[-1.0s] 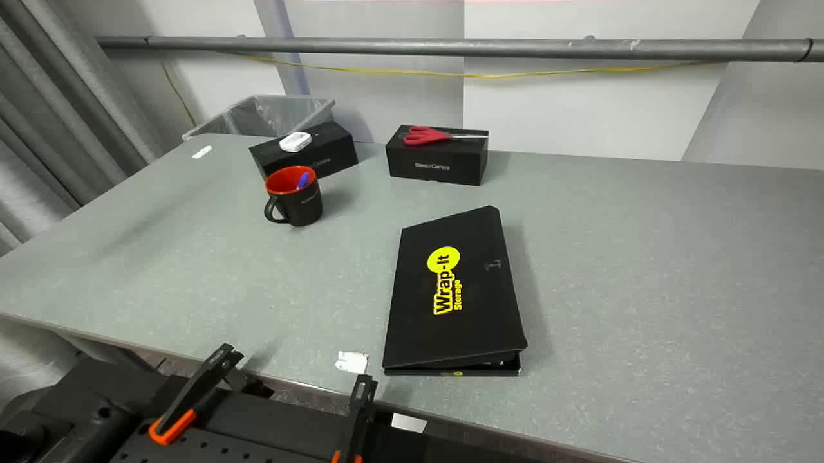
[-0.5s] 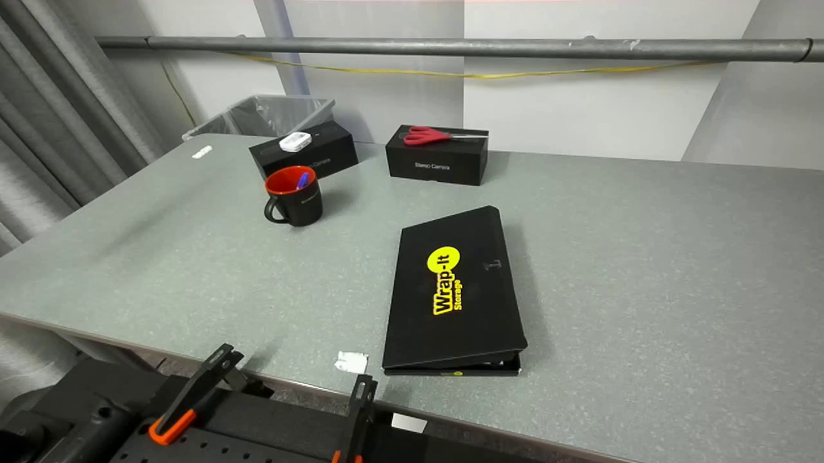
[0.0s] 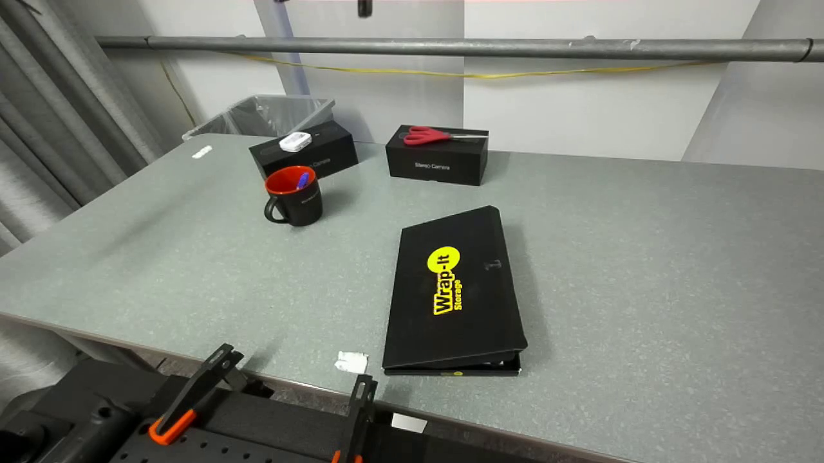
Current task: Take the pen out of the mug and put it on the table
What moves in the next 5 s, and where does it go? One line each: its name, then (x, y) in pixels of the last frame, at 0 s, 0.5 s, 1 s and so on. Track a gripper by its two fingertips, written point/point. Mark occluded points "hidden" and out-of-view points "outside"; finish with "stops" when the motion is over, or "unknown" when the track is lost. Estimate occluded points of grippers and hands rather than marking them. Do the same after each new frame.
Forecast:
gray pen with blue cap: (296, 195) (296, 195) (296, 195) (296, 195) (296, 195) (296, 195) (296, 195) (296, 195) (301, 186) (314, 162) (327, 139)
black two-finger gripper: (281, 1)/(364, 15) (261, 41)/(340, 55) (269, 80)/(340, 94) (281, 141)/(339, 154) (277, 153)/(334, 165) (276, 164)/(328, 175) (284, 173)/(319, 180) (292, 181)/(309, 185) (300, 174)/(307, 175) (307, 143)/(316, 144) (314, 112)/(324, 113)

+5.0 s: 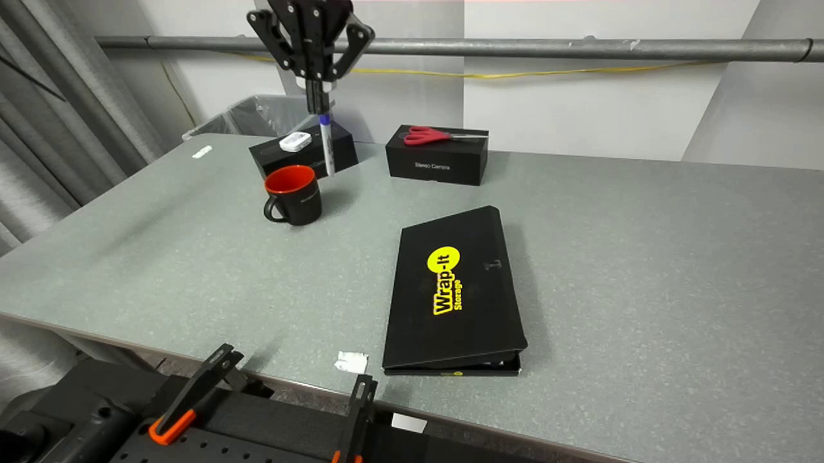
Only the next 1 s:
gray pen with blue cap: (327, 139) (327, 230) (320, 266)
black two-finger gripper: (314, 112)/(324, 113) (348, 193)/(356, 194) (366, 203)/(379, 205)

